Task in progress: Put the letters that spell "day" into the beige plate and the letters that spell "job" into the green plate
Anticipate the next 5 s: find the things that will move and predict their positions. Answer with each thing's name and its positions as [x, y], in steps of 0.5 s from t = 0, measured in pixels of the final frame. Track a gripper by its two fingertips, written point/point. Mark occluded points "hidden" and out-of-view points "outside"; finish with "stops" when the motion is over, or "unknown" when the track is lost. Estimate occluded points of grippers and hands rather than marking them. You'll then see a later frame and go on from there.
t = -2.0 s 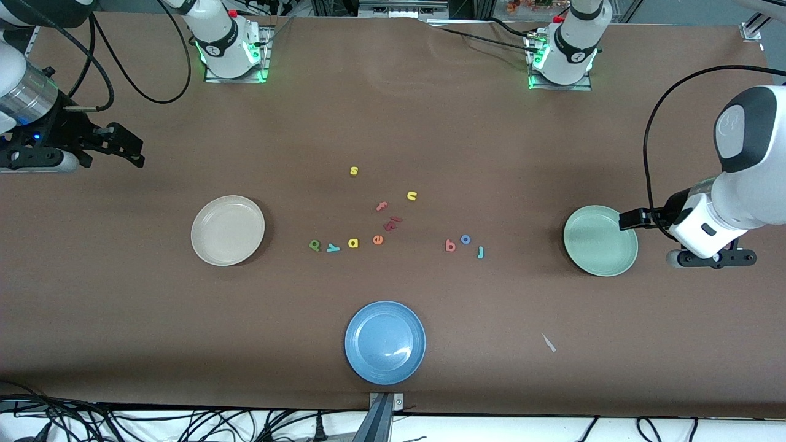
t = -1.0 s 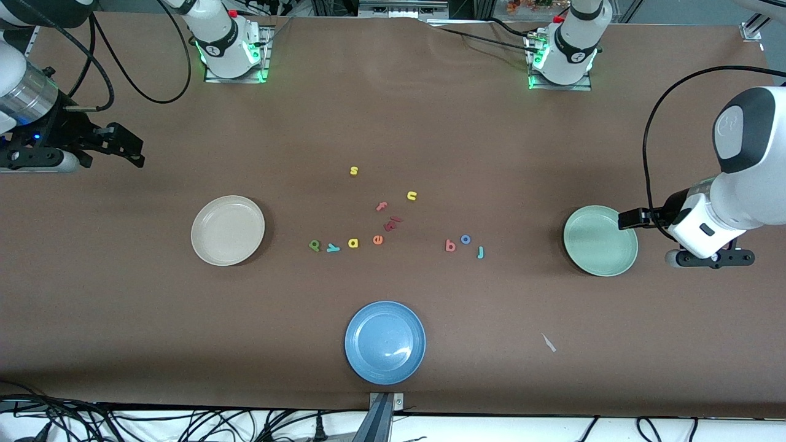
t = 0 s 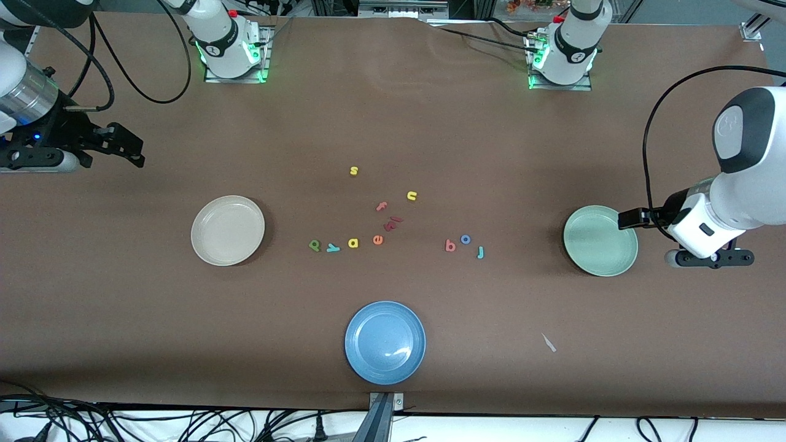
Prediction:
robot's left gripper: [621, 224]/[663, 224] [620, 224]/[662, 224] [619, 224]/[661, 224] [618, 224]/[660, 224] [617, 224]/[660, 224] [617, 224]/[659, 224] [617, 224]/[659, 224] [564, 237]/[603, 235] [485, 251]/[516, 244] [475, 257]/[496, 251] [477, 258]/[493, 253]
robot's right gripper: [94, 164]/[141, 164] [94, 164]/[141, 164] [94, 164]/[141, 164] [94, 164]/[142, 164] [94, 164]/[142, 164] [95, 163]/[142, 163] [96, 161]/[143, 161] [102, 155]/[149, 155] [170, 169]/[213, 162] [252, 211]/[287, 194] [282, 233]/[303, 221]

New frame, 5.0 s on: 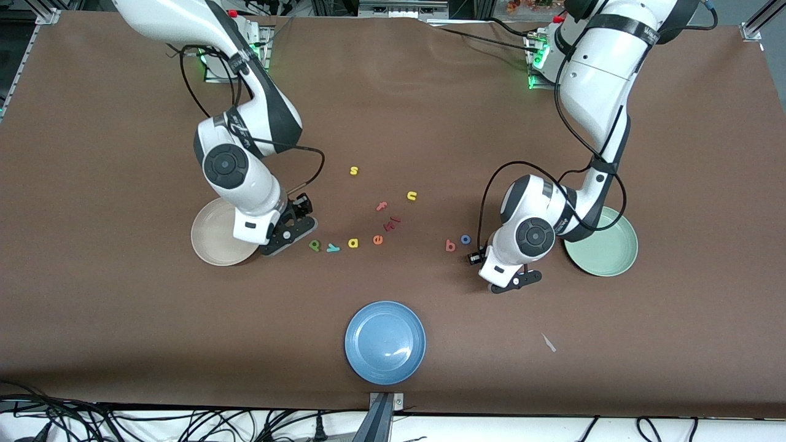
green letter d: [314, 246] hidden hidden hidden hidden hidden hidden hidden hidden [237, 230] [237, 230]
robot's left gripper: [477, 258]/[493, 253] [478, 257]/[490, 253] [474, 255]/[486, 251] [479, 252]/[483, 251] [555, 243]/[560, 241] [604, 242]/[609, 241] [576, 238]/[599, 233] [489, 239]/[517, 227] [464, 243]/[485, 228] [457, 244]/[475, 230] [460, 243]/[474, 232]
robot's right gripper: [282, 234]/[303, 221] [311, 246]/[328, 234] [304, 250]/[321, 238] [304, 249]/[320, 237] [308, 246]/[317, 240] [296, 248]/[304, 243] [243, 243]/[251, 238] [232, 227]/[243, 222] [219, 236]/[249, 220] [272, 243]/[300, 221] [314, 256]/[334, 229]

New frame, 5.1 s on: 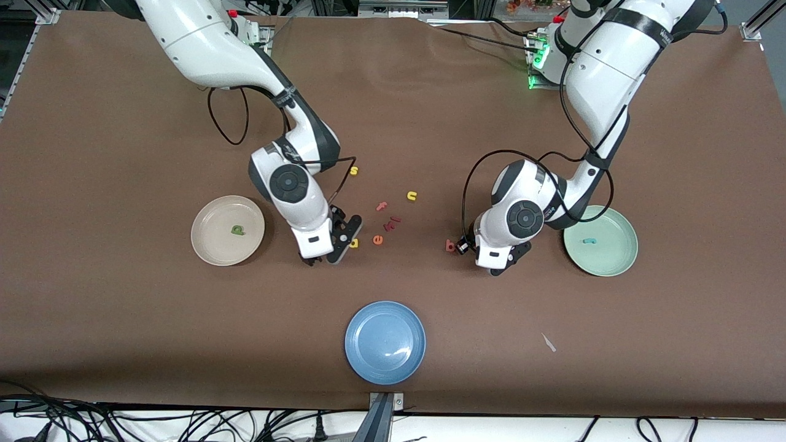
robot's left gripper: [460, 244]/[474, 232] [462, 243]/[471, 236] [485, 245]/[492, 240] [599, 232]/[607, 229] [607, 237]/[621, 233] [558, 246]/[590, 233] [464, 251]/[495, 239] [444, 256]/[473, 246] [433, 253]/[458, 245] [440, 253]/[452, 249] [444, 255]/[453, 252]
robot's right gripper: [318, 259]/[337, 231] [321, 260]/[335, 232] [325, 255]/[332, 240] [326, 256]/[333, 241] [329, 254]/[333, 246] [328, 259]/[332, 251] [272, 258]/[278, 251] [219, 229]/[226, 223] [209, 219]/[219, 212] [215, 229]/[241, 211] [292, 233]/[313, 209]

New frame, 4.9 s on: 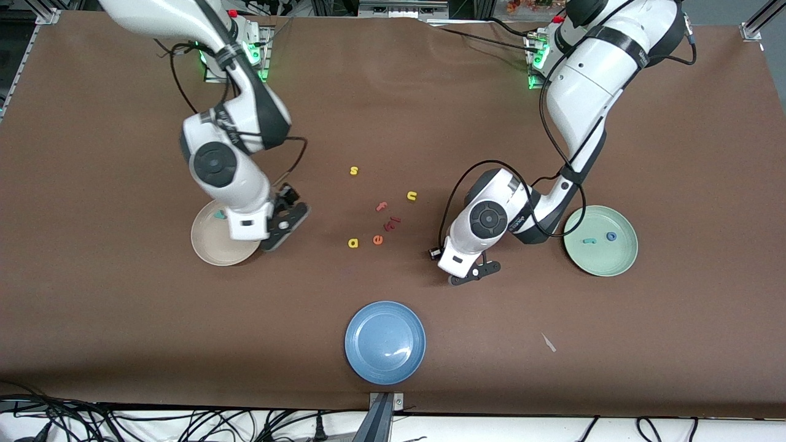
red letter b: hidden hidden [603, 236] [587, 223] stops
robot's left gripper: [442, 254]/[451, 251] [488, 258]/[498, 254] [596, 246]/[606, 243] [585, 227]/[597, 224] [629, 255]/[666, 243] [670, 245]/[717, 238] [680, 241]/[728, 237] [672, 234]/[719, 232] [661, 229]/[707, 230] stops
robot's right gripper: [267, 233]/[290, 210] [333, 238]/[349, 215] [342, 253]/[354, 237] [347, 251]/[358, 236] [347, 251]/[357, 236] [347, 250]/[353, 241] [313, 253]/[320, 245] [243, 239]/[252, 232] [208, 241]/[218, 235] [206, 242]/[228, 229] [230, 227]/[255, 216]

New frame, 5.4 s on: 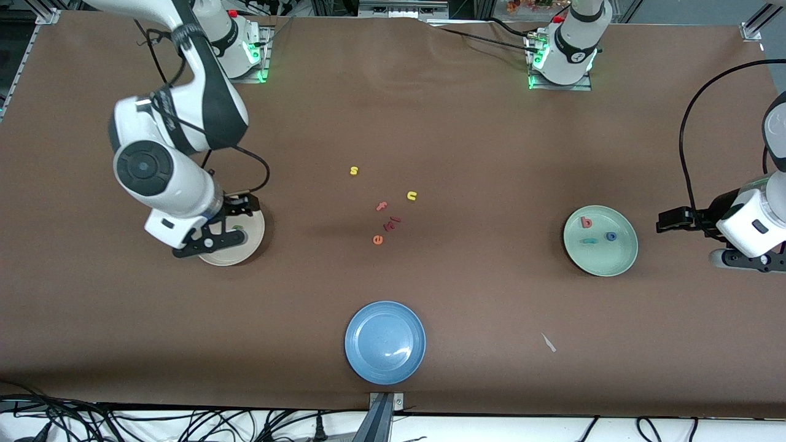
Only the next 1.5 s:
robot's right gripper: [207, 220]/[247, 212] [146, 206]/[195, 202] [97, 166]/[144, 167] [114, 148]/[160, 148]

